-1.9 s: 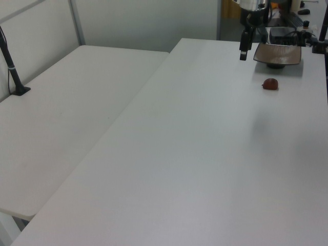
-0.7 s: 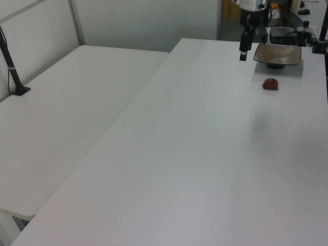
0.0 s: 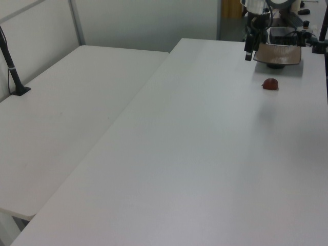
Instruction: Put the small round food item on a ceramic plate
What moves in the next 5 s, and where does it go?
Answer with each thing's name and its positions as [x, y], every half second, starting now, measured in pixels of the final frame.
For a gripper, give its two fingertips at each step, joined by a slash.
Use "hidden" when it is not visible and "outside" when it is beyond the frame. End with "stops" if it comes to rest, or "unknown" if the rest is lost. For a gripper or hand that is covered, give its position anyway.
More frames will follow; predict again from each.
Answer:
small round reddish-brown food item: [271, 84] [271, 84] [271, 84] [271, 84] [271, 84] [271, 84] [271, 85] [271, 82] [269, 75] [271, 63] [276, 54]
gripper: [255, 51]/[249, 61] [258, 55]/[251, 65] [261, 62]/[254, 72] [265, 75]/[259, 86] [266, 80]/[260, 90] [268, 82]/[263, 91] [268, 85]/[267, 87] [267, 85]/[267, 86] [265, 75]/[265, 77] [265, 62]/[264, 63] [277, 48]/[276, 50]

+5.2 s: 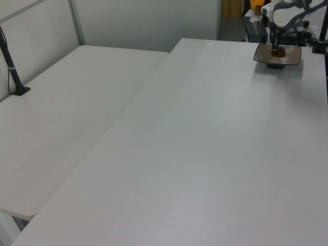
gripper: [275, 52]/[274, 53] [276, 50]/[276, 51] [274, 51]/[274, 53] [274, 42]/[271, 55] [276, 35]/[272, 47] [276, 28]/[271, 37] [261, 37]/[253, 45] [255, 41]/[249, 49] [250, 44]/[245, 52] stops

